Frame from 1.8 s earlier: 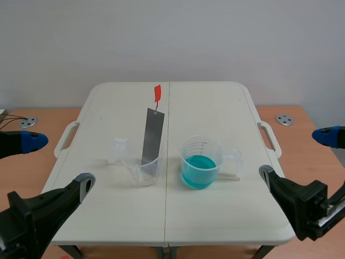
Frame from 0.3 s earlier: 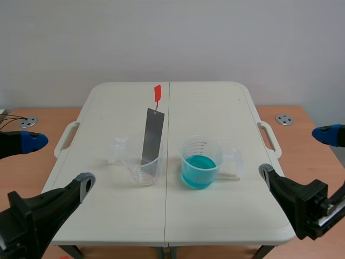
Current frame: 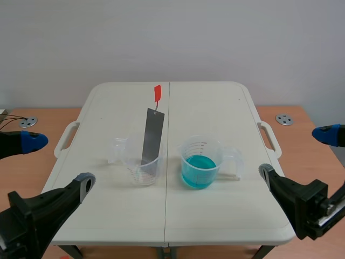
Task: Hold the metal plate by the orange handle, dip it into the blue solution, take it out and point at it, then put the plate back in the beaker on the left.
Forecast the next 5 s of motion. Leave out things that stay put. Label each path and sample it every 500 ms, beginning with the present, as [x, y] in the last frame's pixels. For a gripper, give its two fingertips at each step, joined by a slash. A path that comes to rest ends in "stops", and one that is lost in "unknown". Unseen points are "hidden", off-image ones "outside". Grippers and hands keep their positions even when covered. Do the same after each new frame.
robot's left gripper: [45, 145]/[87, 176] [63, 158]/[65, 160] [60, 197]/[60, 197] outside outside outside stops
robot's right gripper: [272, 166]/[322, 136] [269, 163]/[317, 133] [241, 135]/[288, 110] [221, 109]/[263, 92] [191, 98]/[231, 91] [164, 93]/[201, 90] [144, 90]/[181, 89] [136, 89]/[173, 90] [141, 94]/[169, 94] [148, 93]/[163, 93] [154, 91]/[158, 91]

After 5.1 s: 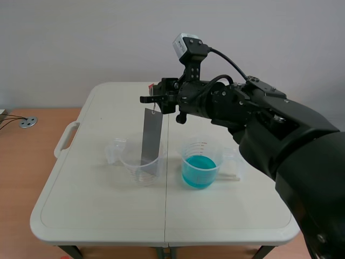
metal plate with orange handle: [151, 136] [146, 130] [138, 134] [129, 126] [140, 99] [156, 81] [178, 73] [207, 74] [216, 84] [221, 91] [218, 94]
robot's left gripper: outside outside outside outside outside outside outside outside [46, 152]/[46, 152] [134, 155]/[134, 155] [169, 142]/[169, 142]
robot's right gripper: [155, 91]/[157, 91] [141, 87]/[142, 87] [132, 93]/[133, 93] [118, 82]/[119, 82] [129, 48]/[130, 48] [147, 24]/[148, 24] [181, 4]/[182, 4] [218, 4]/[219, 3] [225, 31]/[226, 30] [227, 35]/[227, 35] [227, 35]/[227, 35]

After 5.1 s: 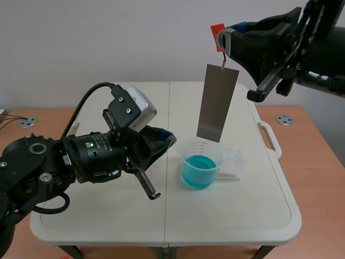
metal plate with orange handle: [217, 94] [218, 94] [219, 93] [219, 92] [218, 92] [218, 90] [213, 101] [211, 109] [212, 126] [214, 143] [215, 144]
robot's left gripper: [171, 140]/[171, 140] [176, 130]/[176, 130] [178, 131]/[178, 131] [179, 131]/[179, 131] [93, 128]/[93, 128] outside outside outside outside outside outside
robot's right gripper: [227, 35]/[227, 35] [227, 35]/[227, 35] [227, 35]/[227, 35] [227, 35]/[227, 35] [227, 33]/[227, 33] [227, 31]/[228, 30] [218, 49]/[219, 48] [218, 60]/[219, 60] [221, 80]/[222, 80] [227, 108]/[228, 107] [228, 104]/[229, 104]

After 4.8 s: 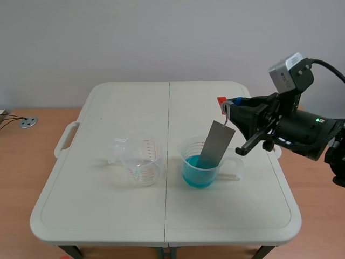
metal plate with orange handle: [215, 144] [215, 144] [211, 145] [211, 145] [211, 145] [211, 142] [212, 134] [214, 110] [208, 99] [203, 93] [202, 90]
robot's left gripper: outside outside outside outside outside outside outside outside outside outside [1, 155]/[1, 155]
robot's right gripper: [228, 104]/[229, 104] [228, 104]/[229, 104] [220, 107]/[220, 106] [220, 107]/[220, 106] [220, 107]/[220, 106] [220, 107]/[220, 106] [213, 93]/[213, 92] [217, 63]/[218, 63] [212, 47]/[213, 46] [208, 35]/[209, 34] [206, 30]/[206, 29]

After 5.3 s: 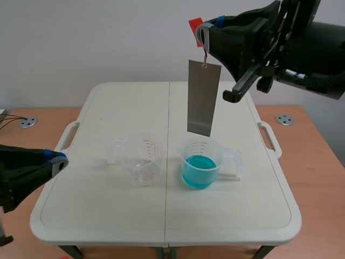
metal plate with orange handle: [202, 90] [202, 91] [202, 92] [202, 92] [202, 91] [202, 91] [193, 86] [172, 75] [153, 69] [143, 80] [137, 89]
robot's left gripper: [66, 160]/[66, 160] [136, 155]/[136, 155] [167, 143]/[167, 143] [181, 142]/[181, 142] [180, 139]/[180, 139] [146, 145]/[146, 145] [4, 229]/[4, 229] outside outside outside outside
robot's right gripper: [206, 30]/[206, 30] [206, 32]/[206, 31] [206, 32]/[206, 31] [206, 32]/[206, 32] [206, 32]/[206, 32] [206, 32]/[206, 32] [199, 24]/[200, 23] outside [139, 0]/outside [127, 11]/[128, 11] [129, 26]/[129, 26]

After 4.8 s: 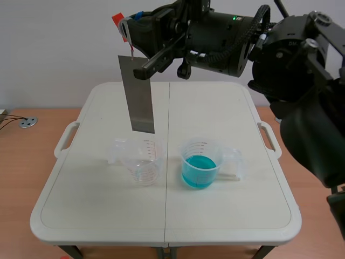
metal plate with orange handle: [137, 87] [136, 92] [135, 98] [135, 105] [135, 115] [135, 124] [133, 139] [134, 152] [135, 151] [144, 142] [146, 142]
robot's right gripper: [128, 24]/[129, 24] [120, 33]/[121, 32] [124, 43]/[125, 42] [115, 48]/[115, 48] [119, 59]/[120, 58] [126, 72]/[126, 72] [126, 92]/[127, 91] [122, 113]/[122, 113] [119, 117]/[129, 112] [139, 105]/[156, 97] [134, 102]/[169, 89]

